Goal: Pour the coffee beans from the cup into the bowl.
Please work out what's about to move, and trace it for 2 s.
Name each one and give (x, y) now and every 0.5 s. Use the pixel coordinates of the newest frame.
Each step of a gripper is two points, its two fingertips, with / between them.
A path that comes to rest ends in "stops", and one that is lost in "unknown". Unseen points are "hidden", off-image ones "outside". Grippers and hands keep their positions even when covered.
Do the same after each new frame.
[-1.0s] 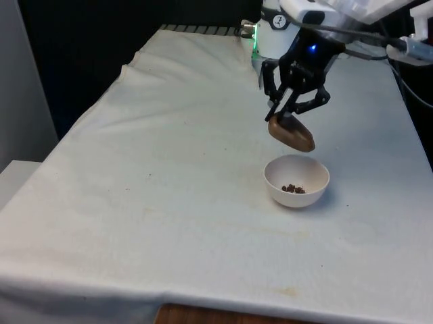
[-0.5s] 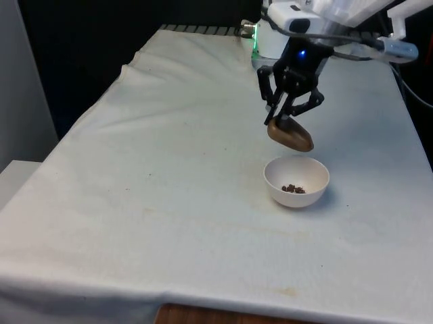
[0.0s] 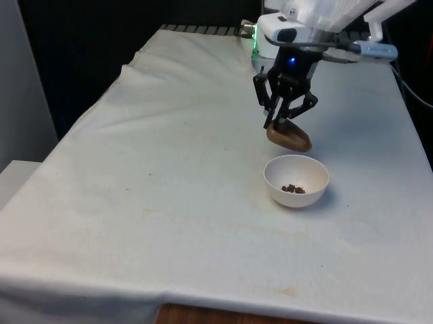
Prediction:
robot gripper: (266, 128)/(275, 130) (266, 130)/(274, 132) (265, 132)/(273, 134) (258, 130)/(279, 136) (251, 118)/(287, 129)

